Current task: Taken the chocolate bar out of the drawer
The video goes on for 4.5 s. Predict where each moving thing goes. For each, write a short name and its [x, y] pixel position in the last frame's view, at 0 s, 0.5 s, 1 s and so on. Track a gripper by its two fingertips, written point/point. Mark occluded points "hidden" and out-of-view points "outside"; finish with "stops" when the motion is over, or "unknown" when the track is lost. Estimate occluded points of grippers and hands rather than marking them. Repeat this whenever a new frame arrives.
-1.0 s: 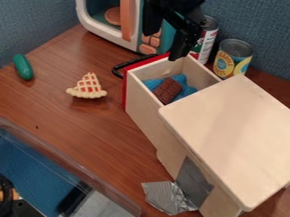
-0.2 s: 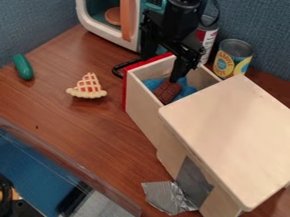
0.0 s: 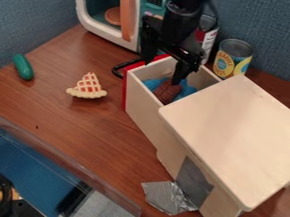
brown chocolate bar: [167, 91] [167, 91] [167, 91] [168, 91] [168, 92] [168, 86] [142, 51] [73, 39] [51, 48] [57, 59]
black robot gripper: [146, 63]/[175, 84] [154, 78]/[184, 98] [154, 88]/[187, 106] [152, 93]/[184, 109] [155, 92]/[179, 103] [157, 82]/[181, 93] [130, 47]/[155, 58] [61, 36]/[85, 45] [40, 48]/[61, 54] [46, 60]/[66, 64]

